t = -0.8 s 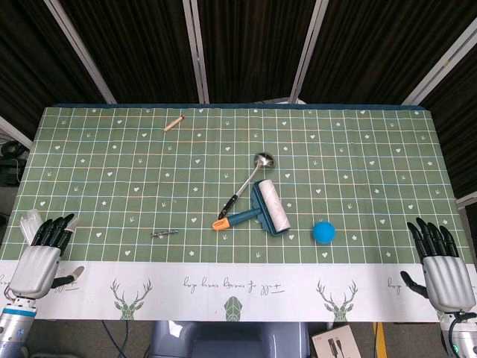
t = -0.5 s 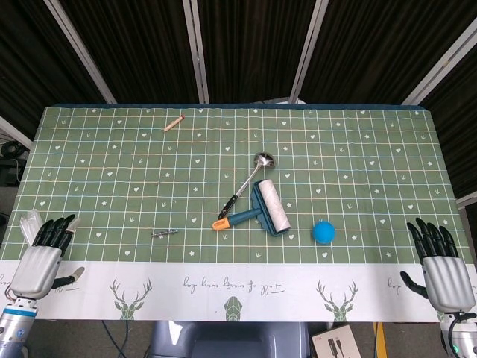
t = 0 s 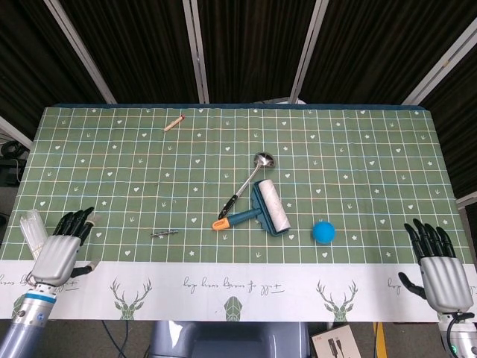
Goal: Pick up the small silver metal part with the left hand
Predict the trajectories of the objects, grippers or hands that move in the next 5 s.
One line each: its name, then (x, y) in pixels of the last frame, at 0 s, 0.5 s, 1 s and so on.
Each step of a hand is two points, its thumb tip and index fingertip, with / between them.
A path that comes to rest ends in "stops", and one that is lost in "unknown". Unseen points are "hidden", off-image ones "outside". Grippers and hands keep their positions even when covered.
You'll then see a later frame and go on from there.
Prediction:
small silver metal rod: (165, 233) (165, 233) (165, 233) (165, 233) (165, 233) (165, 233) (171, 230) (179, 214) (175, 191) (164, 173) (158, 167)
left robot hand: (99, 260)/(99, 216) (133, 249)/(135, 216) (163, 240)/(165, 219) (169, 238)/(172, 224) (170, 236)/(172, 227) (170, 235)/(172, 228) (176, 232)/(177, 225) (182, 216)/(183, 209) (177, 192)/(177, 186) (165, 175)/(165, 169) (159, 169)/(159, 164)

